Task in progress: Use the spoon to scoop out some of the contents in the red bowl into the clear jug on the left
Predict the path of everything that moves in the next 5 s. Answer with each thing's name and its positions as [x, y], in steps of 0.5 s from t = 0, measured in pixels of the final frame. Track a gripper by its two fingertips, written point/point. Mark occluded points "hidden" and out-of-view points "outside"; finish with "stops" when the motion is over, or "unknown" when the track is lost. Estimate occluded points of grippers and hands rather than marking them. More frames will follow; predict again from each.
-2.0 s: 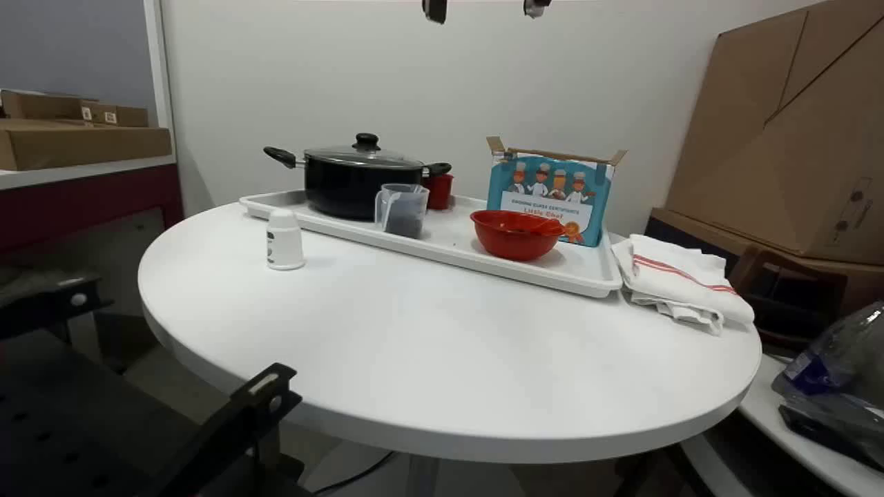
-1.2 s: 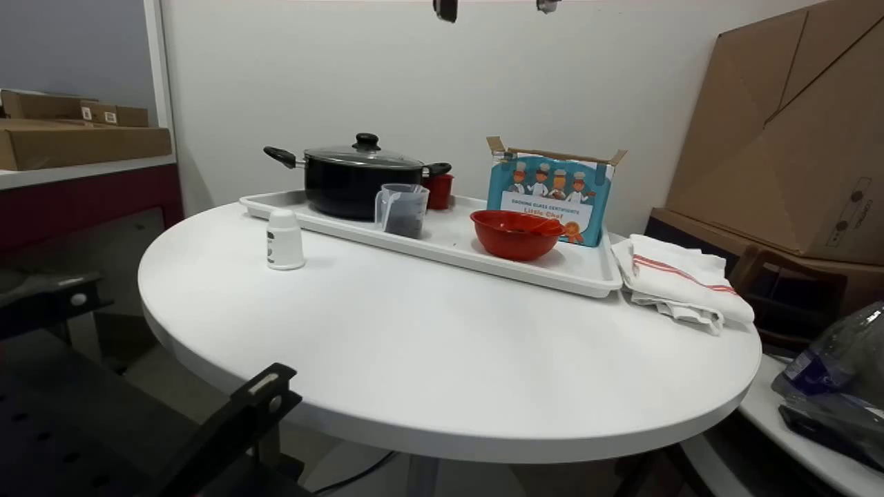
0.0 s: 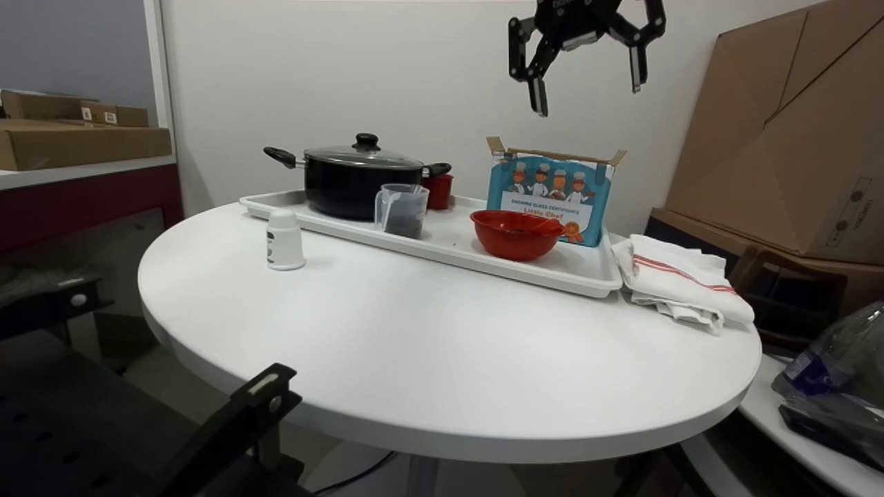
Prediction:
spoon with red handle: [530, 232] [530, 232] [530, 232] [530, 232] [530, 232] [530, 232] [530, 232] [530, 231] [533, 230] [543, 228] [553, 226]
gripper: [633, 92]/[547, 116] [640, 151]/[559, 169] [627, 187]/[555, 201] [601, 225]/[537, 233] [570, 226]/[509, 224] [574, 214]/[516, 210] [572, 228]/[514, 224] [557, 239]/[528, 237] [559, 236]/[547, 235] [574, 234]/[561, 234] [582, 232]/[571, 235]

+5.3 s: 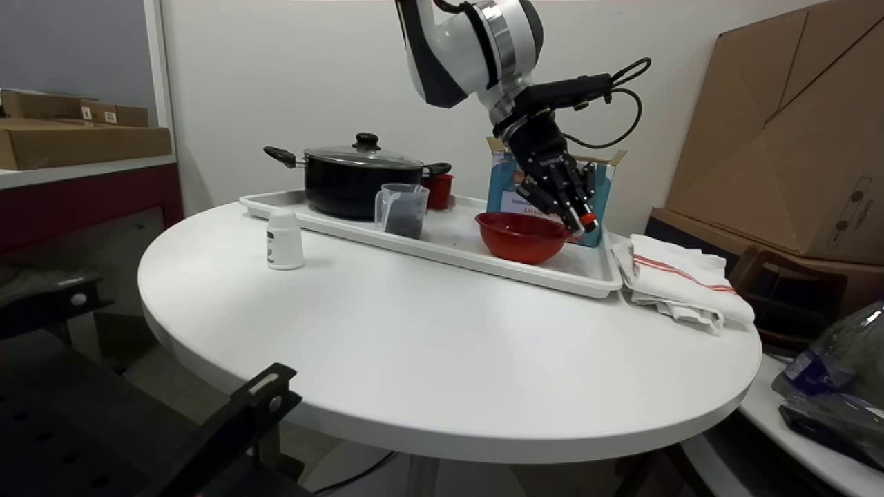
spoon with red handle: [558, 225] [544, 227] [530, 229] [516, 231] [514, 235] [507, 232] [491, 227] [493, 230] [497, 232] [490, 229] [480, 222]
red bowl: [524, 237] [519, 238] [514, 238] [510, 239] [512, 239] [511, 238] [506, 236] [504, 234] [499, 233] stops
gripper: [591, 230]/[581, 233] [602, 227]/[593, 232] [575, 236]/[565, 241] [548, 240]/[536, 243] [541, 248]/[527, 249] [522, 242]/[509, 241] [499, 232]/[485, 230] [499, 236]/[485, 233] [507, 244]/[494, 240] [498, 240]/[485, 236] [480, 228]/[467, 224]

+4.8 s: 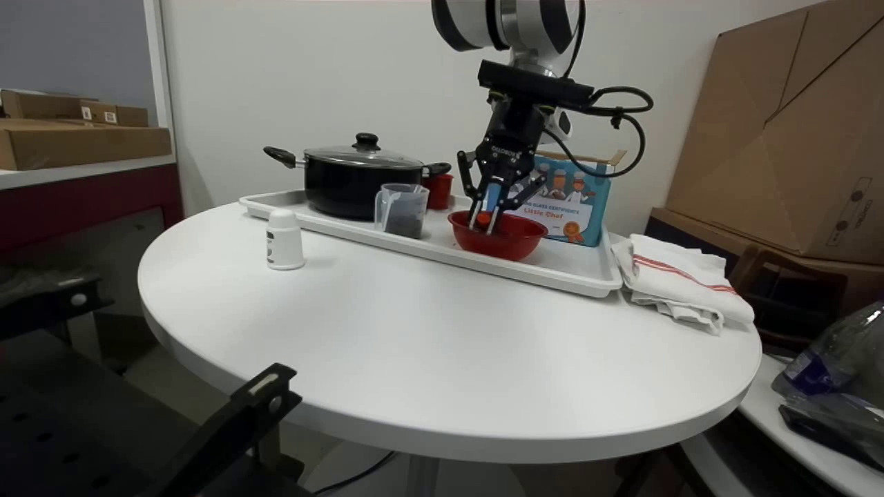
spoon with red handle: [483, 226] [477, 215] [478, 204] [471, 190] [455, 176] [434, 170] [415, 171] [403, 170] [401, 173] stops
gripper: [487, 234]/[474, 230] [477, 220]/[465, 216] [478, 210]/[466, 206] [475, 197]/[463, 193] [456, 183]/[444, 179] [434, 175]/[421, 171] [414, 175]/[401, 171] [403, 174]/[391, 171] [401, 176]/[388, 174] [400, 178]/[387, 176] [394, 179]/[381, 177]

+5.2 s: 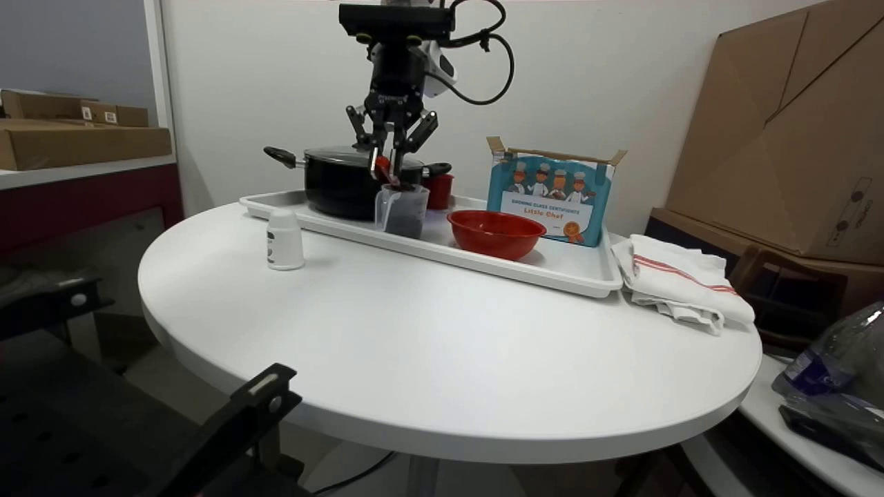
spoon with red handle: [392, 175] [400, 174] [412, 171] [408, 167] [408, 164] [410, 160] [414, 156] [419, 153] [421, 150] [420, 146] [421, 143]
gripper: [392, 177]/[378, 176] [399, 174]/[386, 175] [414, 168]/[400, 170] [410, 164]/[396, 167] [407, 159]/[394, 162] [414, 156]/[400, 160] [418, 150]/[405, 155] [426, 145]/[414, 150] [430, 143]/[418, 149] [430, 135]/[418, 142] [432, 127]/[421, 134]

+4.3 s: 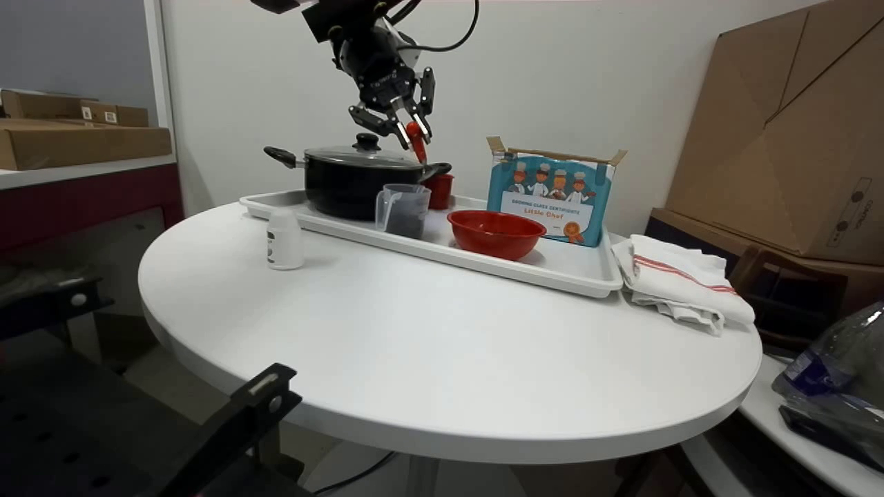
spoon with red handle: [420, 148] [421, 144] [424, 140] [443, 132] [501, 131] [527, 153] [512, 176] [502, 196] [505, 213] [499, 227] [495, 231]
gripper: [428, 139]/[416, 145] [434, 128]/[422, 135] [432, 127]/[420, 135] [448, 123]/[436, 130] [503, 127]/[489, 133] [529, 153]/[514, 159] [505, 178]/[490, 182] [493, 190]/[480, 191] [501, 209]/[488, 209] [489, 231]/[476, 230] [491, 242]/[449, 238]

